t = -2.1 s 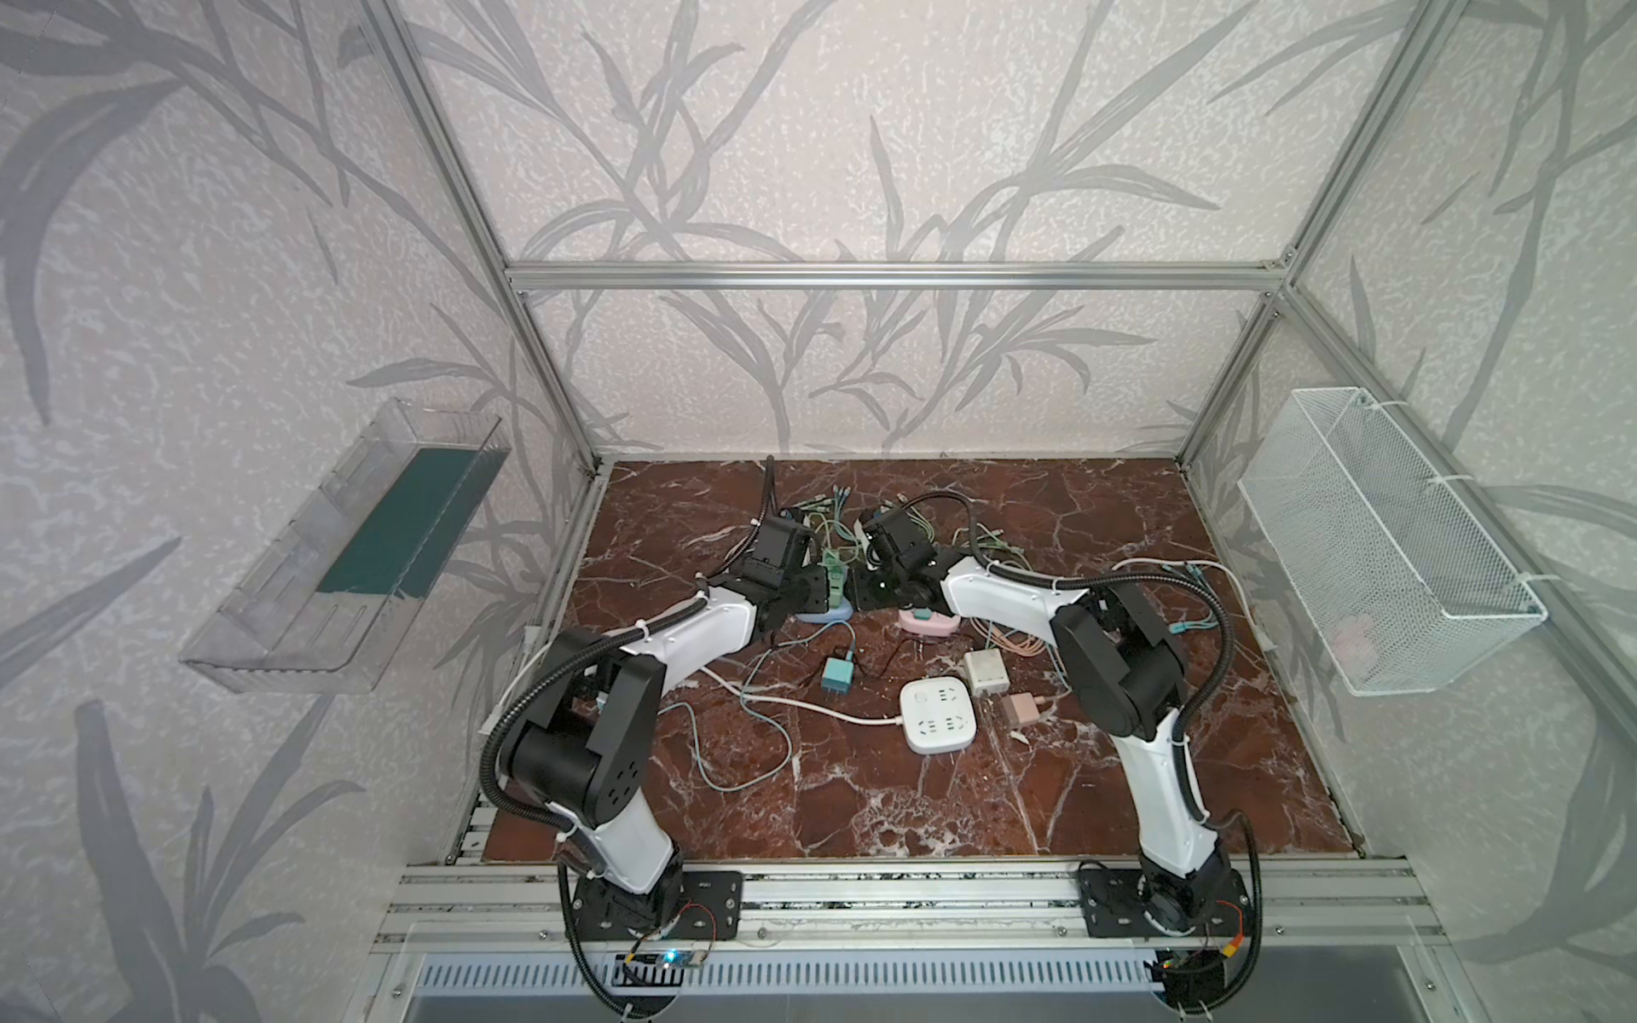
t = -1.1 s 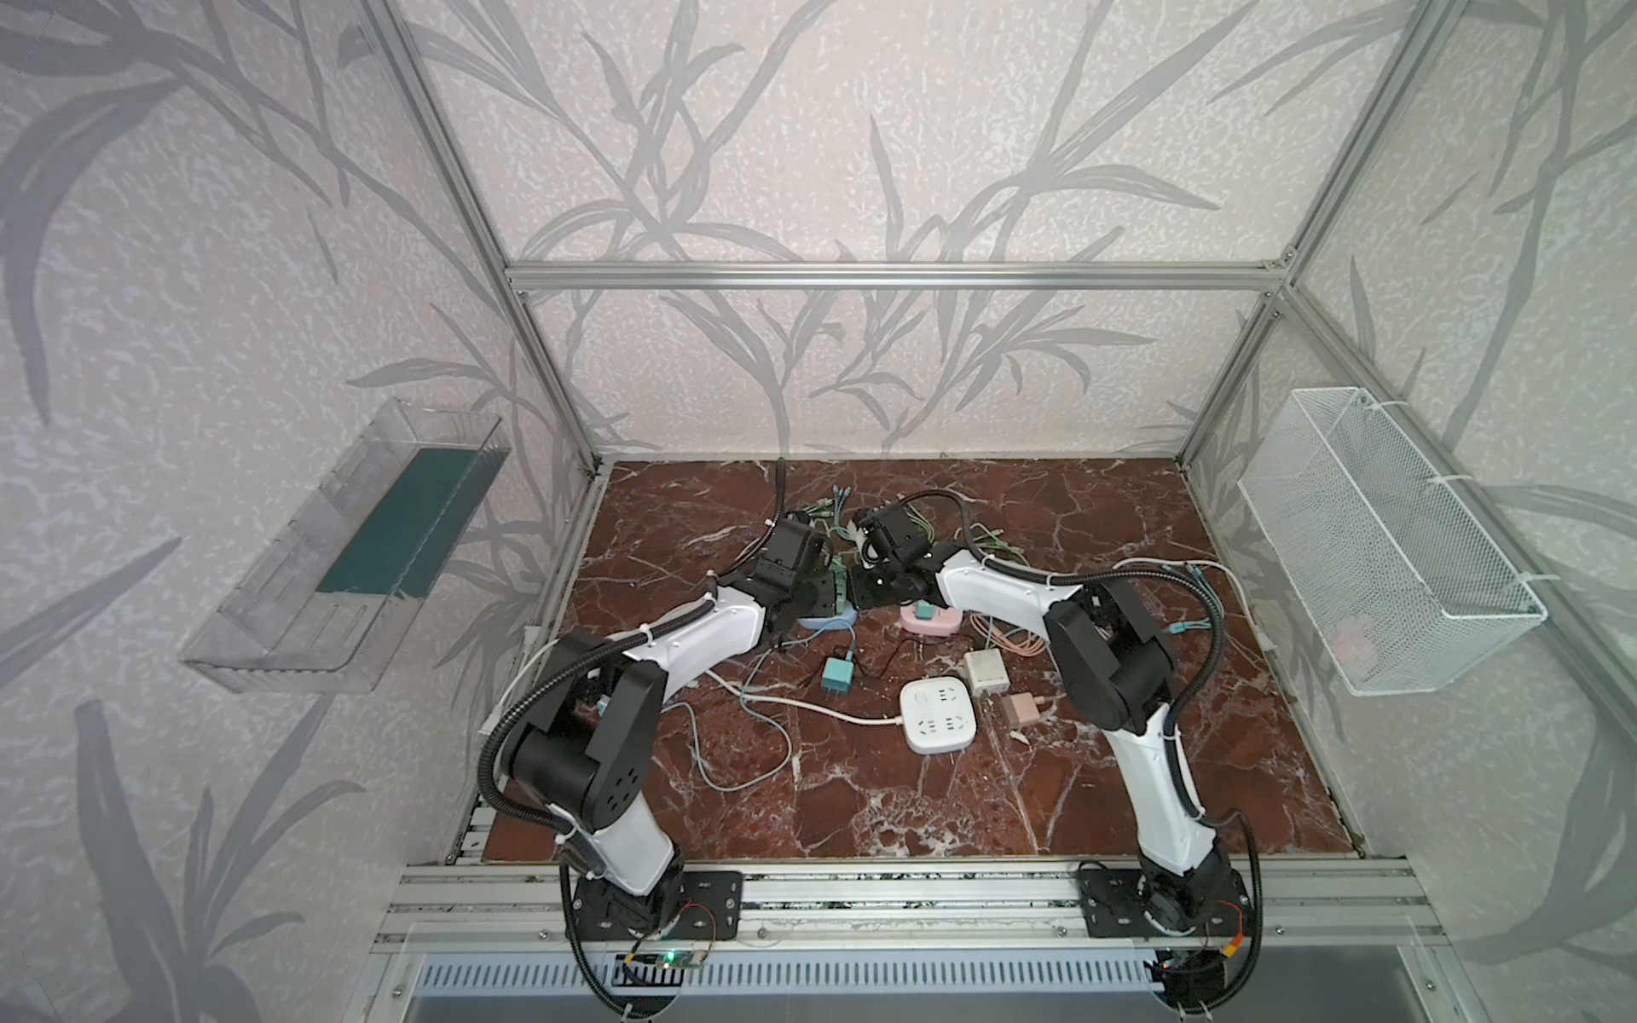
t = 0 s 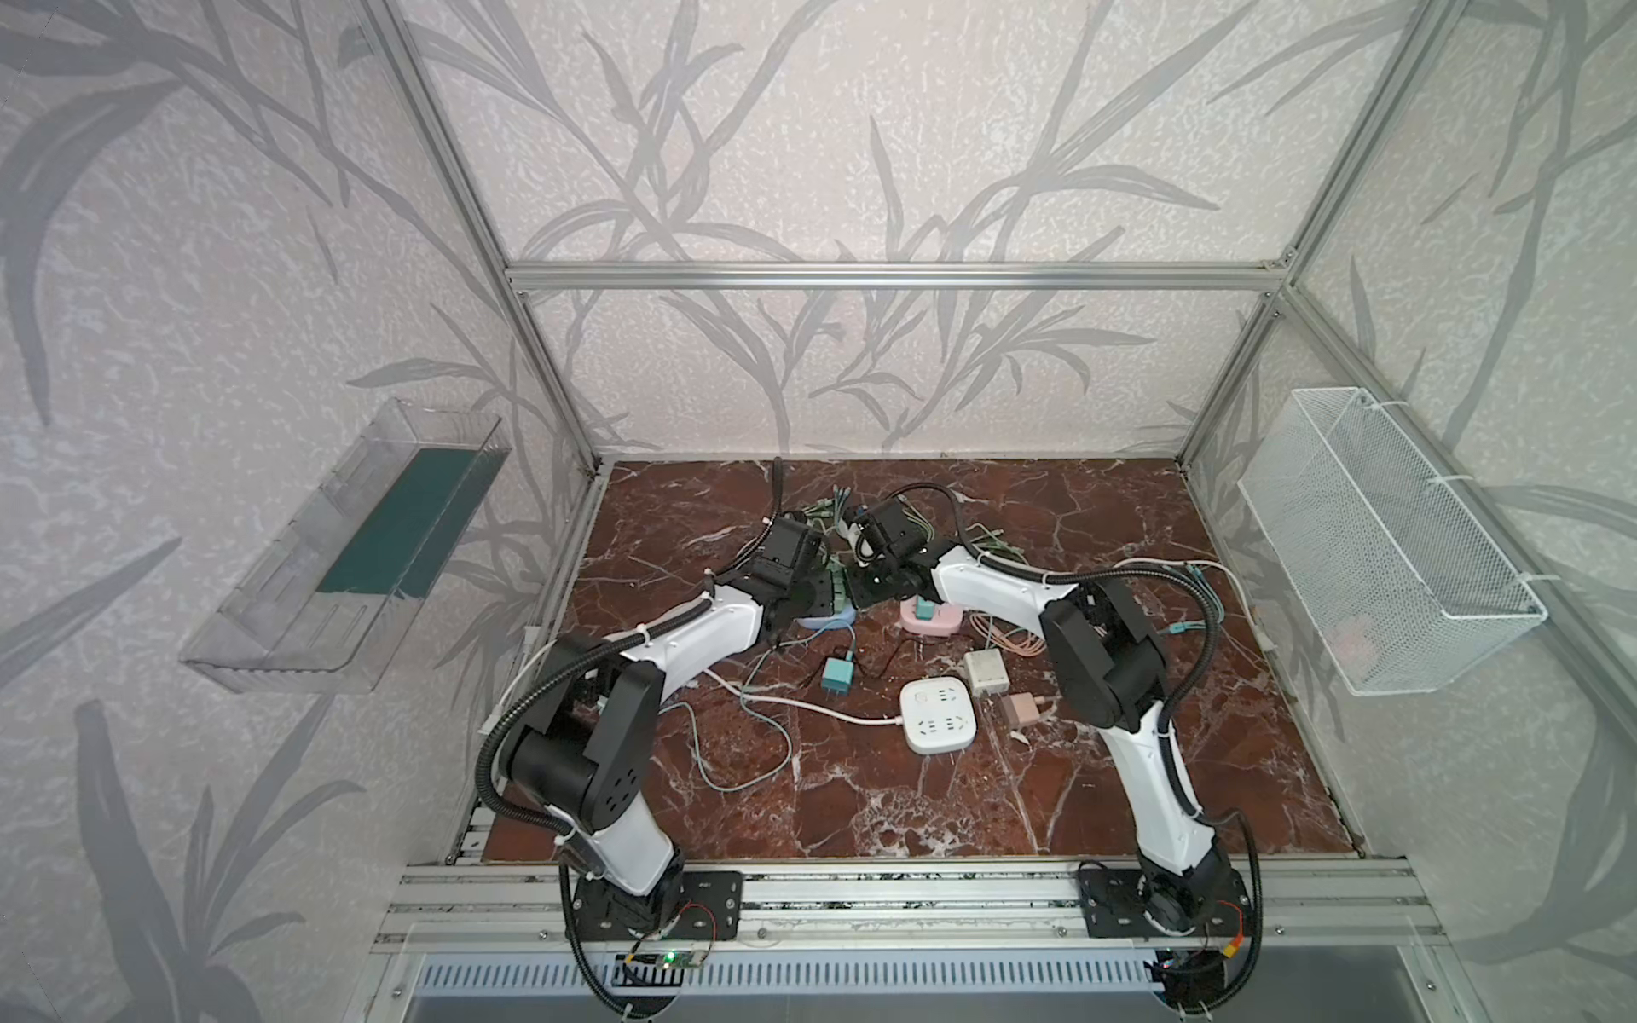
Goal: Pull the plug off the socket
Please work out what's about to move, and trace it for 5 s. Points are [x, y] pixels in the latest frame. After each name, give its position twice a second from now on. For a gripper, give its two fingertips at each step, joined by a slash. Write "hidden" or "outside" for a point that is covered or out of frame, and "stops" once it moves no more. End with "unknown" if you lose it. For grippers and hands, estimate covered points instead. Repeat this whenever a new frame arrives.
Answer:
white plug adapter: hidden hidden hidden hidden hidden [747, 611] [754, 617] [759, 623] [754, 629] [749, 639] [747, 644]
robot's left gripper: [808, 591]/[825, 590] [807, 588]/[823, 587] [805, 571]/[821, 570] [783, 586]/[800, 584] [747, 602]/[762, 597] [728, 609]/[742, 601] [735, 614]/[747, 606] [740, 619]/[752, 610] [734, 637]/[753, 620] [717, 648]/[744, 627] [696, 648]/[730, 625]

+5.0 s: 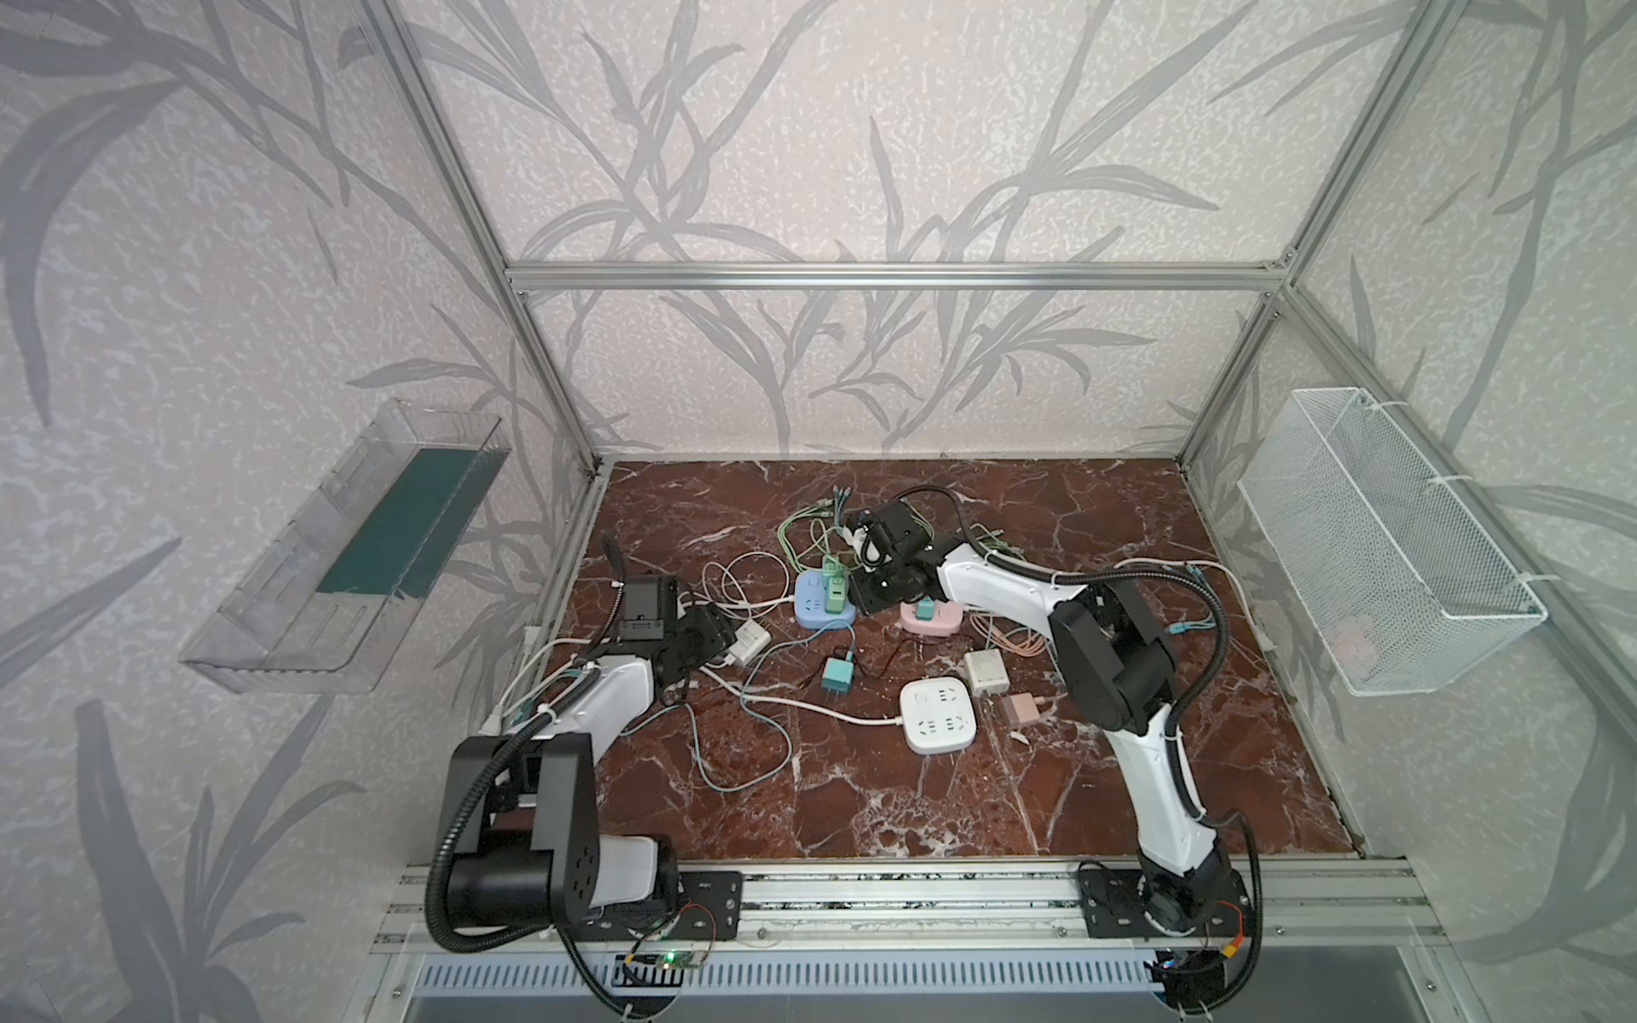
robot's left gripper: [696, 648]/[730, 625] [678, 643]/[717, 619] [683, 628]/[727, 609] [687, 613]/[733, 596] [733, 597]/[781, 592] [768, 596]/[812, 598] [767, 602]/[807, 600] [768, 606]/[802, 600] [783, 608]/[814, 603] stops

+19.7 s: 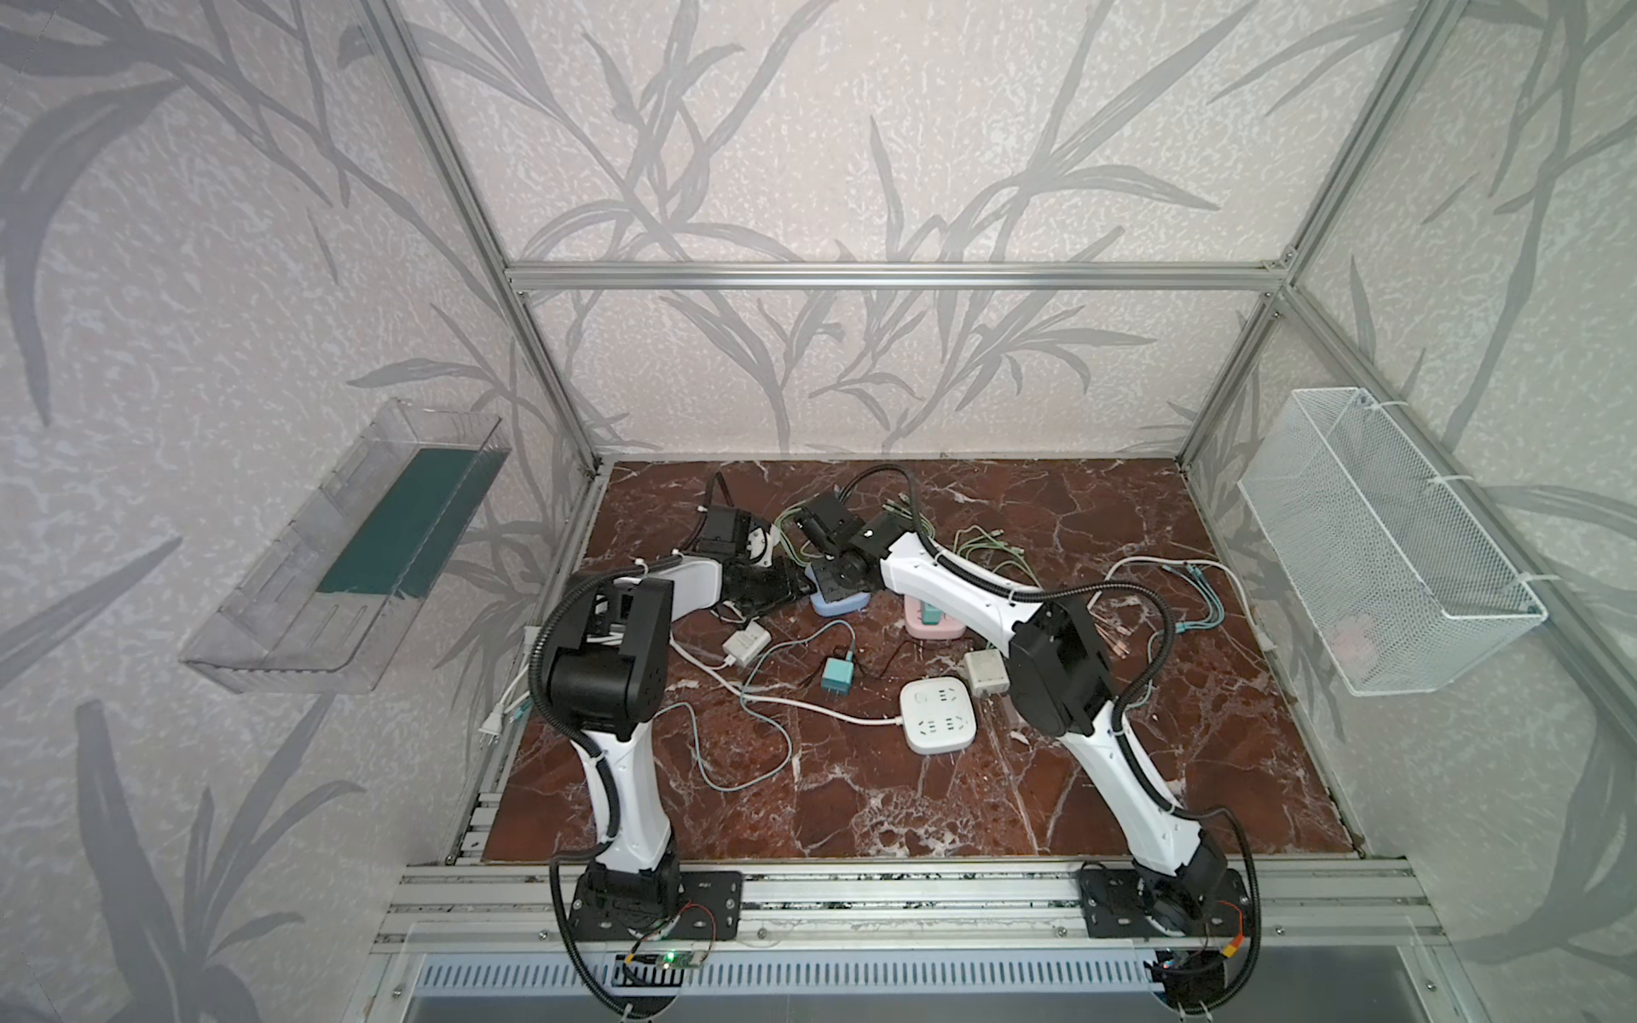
robot's right gripper: [835, 580]/[850, 573] [836, 576]/[851, 570] [837, 576]/[852, 570] [841, 575]/[856, 569] [850, 573]/[865, 569] [848, 574]/[864, 570] [844, 574]/[860, 569] [843, 573]/[859, 567] [827, 584]/[853, 575] [819, 577]/[864, 562] [864, 564]/[886, 561]

